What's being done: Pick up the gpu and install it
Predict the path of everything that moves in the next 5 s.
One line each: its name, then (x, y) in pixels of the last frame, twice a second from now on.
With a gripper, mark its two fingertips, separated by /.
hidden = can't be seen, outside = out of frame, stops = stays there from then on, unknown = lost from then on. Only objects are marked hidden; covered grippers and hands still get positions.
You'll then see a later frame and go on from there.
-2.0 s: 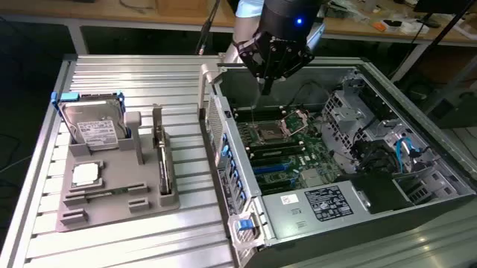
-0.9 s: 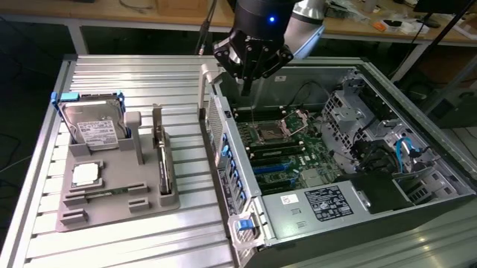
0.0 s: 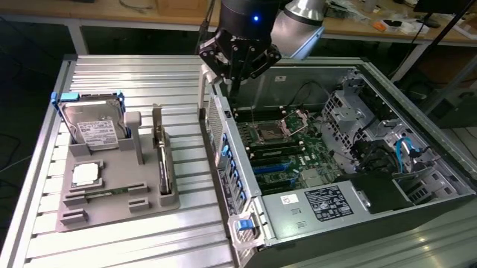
gripper: (233, 93)/(233, 93) (226, 93)/(225, 93) (217, 94)/(217, 94) (209, 94)/(209, 94) (201, 95)/(200, 95) (192, 95)/(192, 95) (184, 95)/(183, 95) (173, 96)/(172, 96) (163, 97)/(162, 97) (153, 97)/(152, 97) (146, 98)/(145, 98)

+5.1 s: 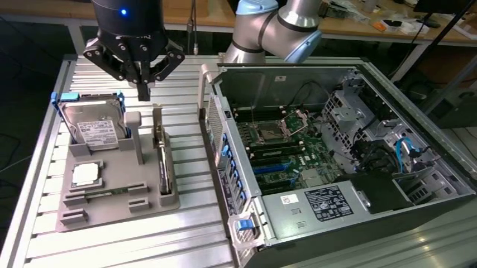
gripper: (146, 98)/(145, 98) (146, 98)/(145, 98) (146, 97)/(145, 97) (146, 98)/(145, 98) (152, 97)/(139, 98) (160, 96)/(131, 97) (163, 96)/(126, 97) (163, 96)/(126, 100) (163, 99)/(126, 104) (162, 103)/(127, 108) (162, 107)/(127, 112)

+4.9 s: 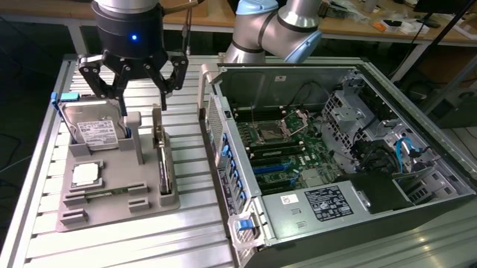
gripper: (162, 106)/(126, 111) (162, 111)/(128, 116) (163, 116)/(129, 119) (164, 120)/(131, 122) (166, 124)/(133, 126) (167, 128)/(134, 131) (171, 131)/(139, 134) (172, 135)/(141, 137) (172, 138)/(141, 141) (173, 143)/(142, 146) (173, 148)/(142, 150)

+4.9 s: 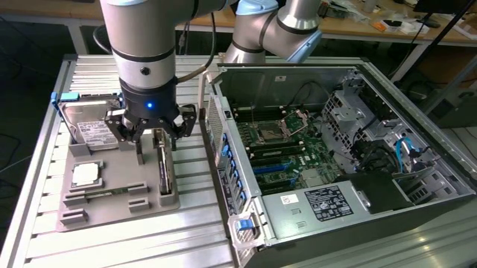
gripper: (173, 147)/(142, 150) (173, 150)/(143, 153) (175, 153)/(145, 156) (176, 155)/(146, 158) (176, 155)/(146, 158) (174, 156)/(148, 158) (171, 156)/(151, 158) (169, 157)/(153, 158) stops

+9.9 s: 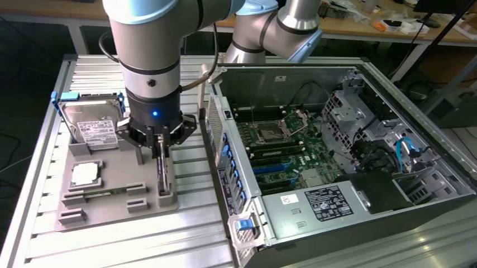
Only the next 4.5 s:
graphics card with metal bracket: (161, 155) (160, 152) (160, 148) (159, 145) (158, 142) (158, 138) (157, 133) (157, 126) (155, 118) (154, 110)
gripper: (166, 153)/(157, 154) (166, 150)/(157, 151) (166, 147)/(156, 148) (165, 144)/(156, 145) (165, 141)/(156, 142) (165, 138)/(155, 139) (164, 133)/(154, 133) (163, 127)/(153, 128) (163, 119)/(152, 119) (161, 109)/(150, 110)

